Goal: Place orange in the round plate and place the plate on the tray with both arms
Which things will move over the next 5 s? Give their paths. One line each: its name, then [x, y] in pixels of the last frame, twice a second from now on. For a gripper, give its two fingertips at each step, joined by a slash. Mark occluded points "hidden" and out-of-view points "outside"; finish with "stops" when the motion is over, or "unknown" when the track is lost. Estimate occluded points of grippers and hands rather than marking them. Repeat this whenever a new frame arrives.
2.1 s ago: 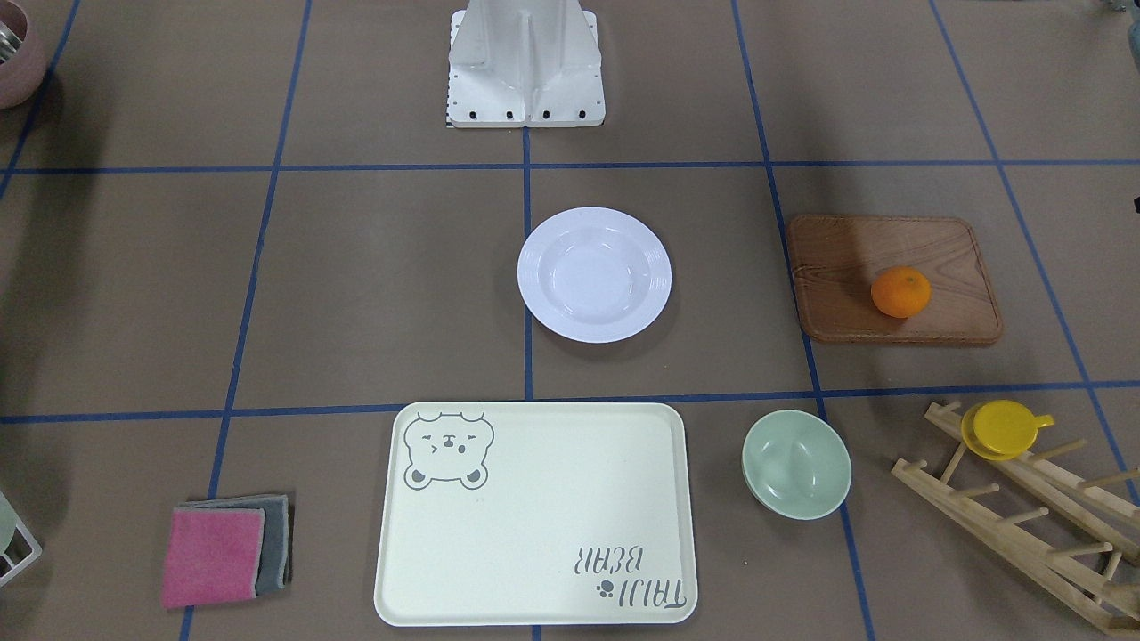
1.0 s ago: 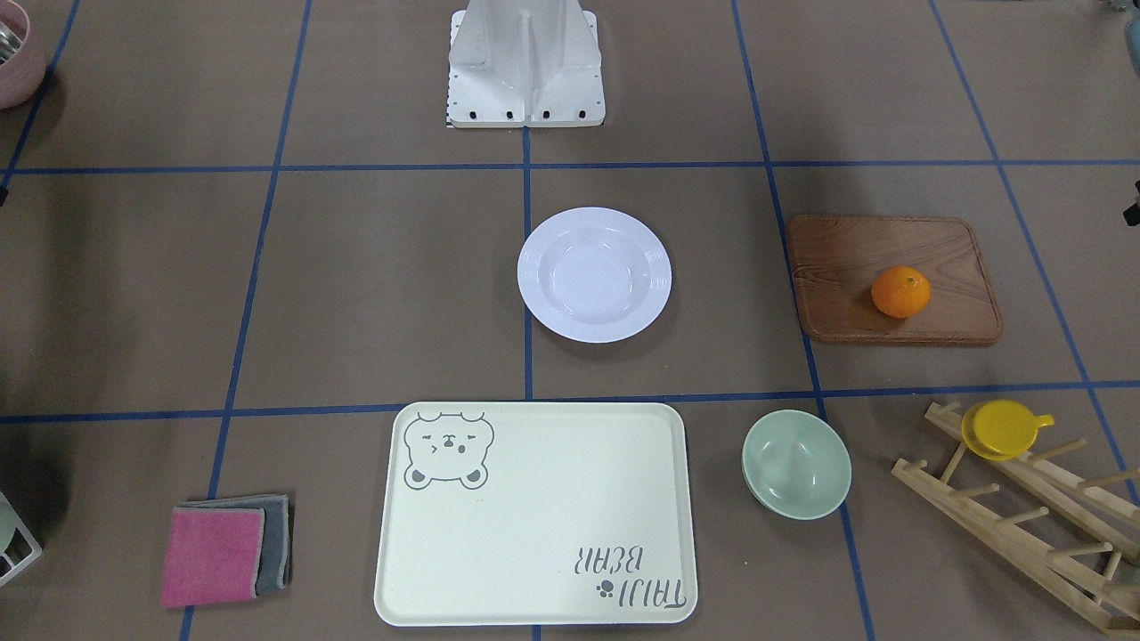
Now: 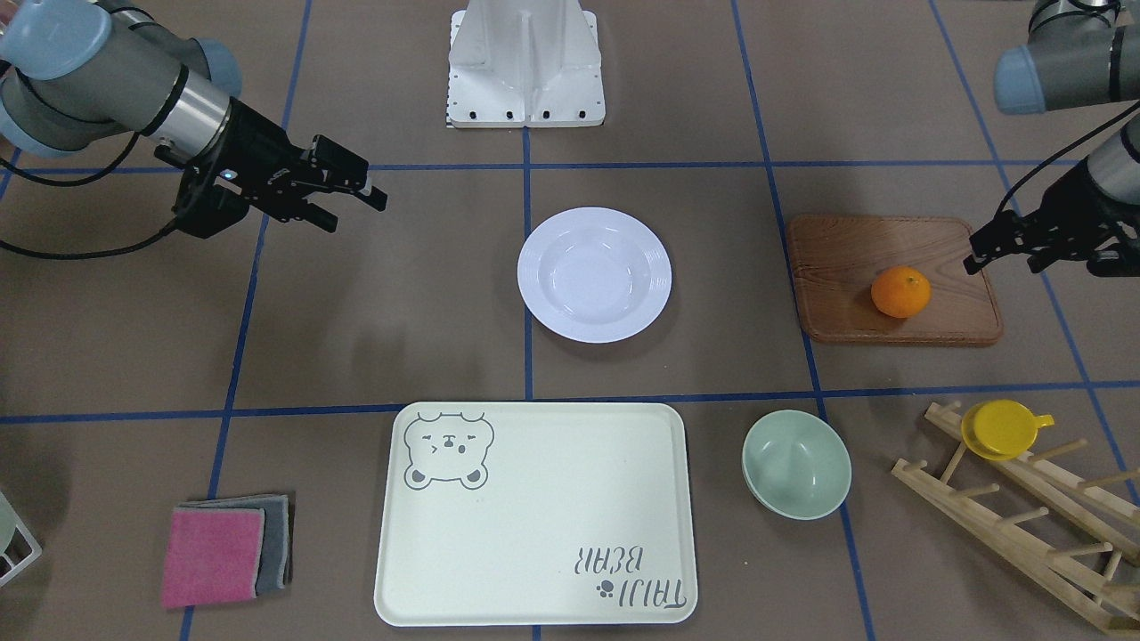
orange: [901, 292] [901, 292] [900, 292] [892, 294] [885, 295] [796, 285] [695, 272] [615, 261] [619, 259] [622, 258] [628, 272]
robot's left gripper: [1029, 268]/[969, 268] [951, 277]/[893, 279] [943, 287]/[887, 291] [927, 292]/[873, 297] [908, 294]/[862, 299] [825, 304]/[780, 311] [688, 278]/[643, 286] [637, 258]/[590, 267] [645, 258]/[590, 268] [677, 252]/[621, 260] [720, 245]/[661, 251]
robot's right gripper: [382, 205]/[336, 227] [435, 190]/[390, 214] [459, 184]/[413, 209] [463, 183]/[417, 207] [465, 183]/[420, 209] [491, 219]/[451, 246] [512, 248]/[473, 270] [530, 255]/[490, 274] [539, 252]/[499, 270] [556, 250]/[516, 267] [573, 247]/[535, 263]

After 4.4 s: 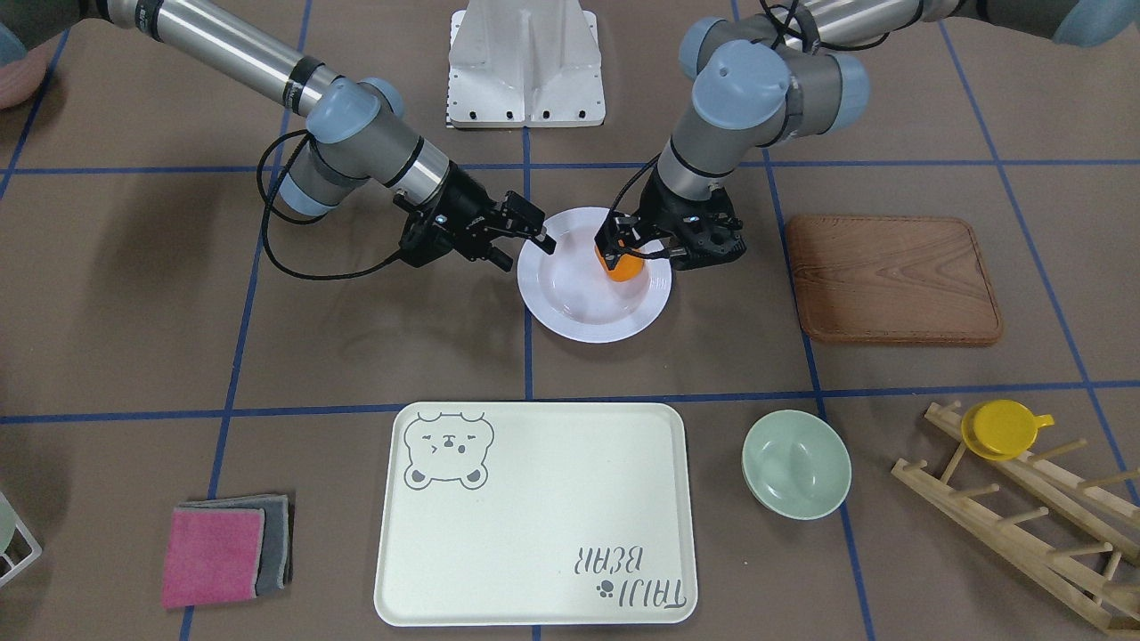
orange: [622, 256] [627, 270] [632, 284] [643, 290] [663, 281] [629, 369] [586, 472] [566, 504] [564, 502] stops
white round plate: [593, 274] [604, 272] [615, 270] [624, 270] [631, 274] [607, 354] [578, 446] [561, 476] stops
robot's left gripper: [669, 255]/[613, 263] [716, 245]/[657, 251] [735, 247]/[675, 252] [770, 243]/[709, 246] [873, 251]/[806, 246] [981, 288]/[907, 278] [1003, 297]/[929, 288] [1006, 298]/[932, 289] [1010, 298]/[935, 289] [1029, 305]/[953, 295] outside/[1060, 284]
robot's right gripper: [553, 250]/[512, 267] [571, 248]/[533, 264] [571, 248]/[556, 256] [573, 242]/[572, 243] [582, 268]/[581, 269] [549, 361]/[548, 362] [536, 408]/[535, 408] [534, 418]/[527, 415] [536, 409]/[497, 399] [472, 348]/[415, 355] [308, 355]/[245, 375]

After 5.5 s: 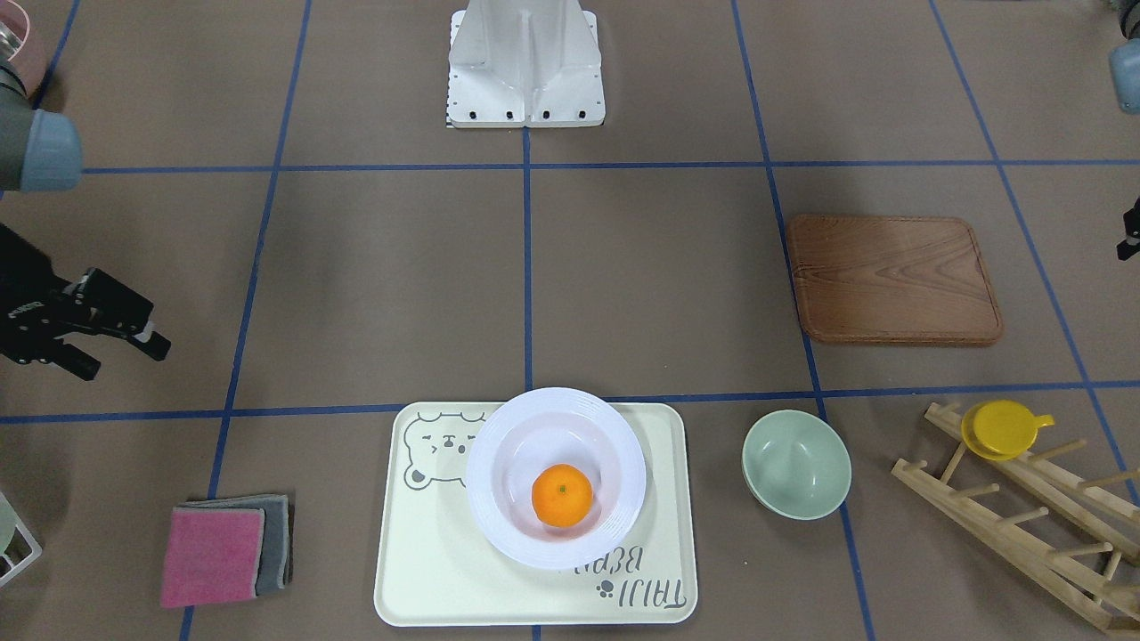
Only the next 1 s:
robot's right gripper: [134, 352]/[68, 369] [2, 334]/outside outside

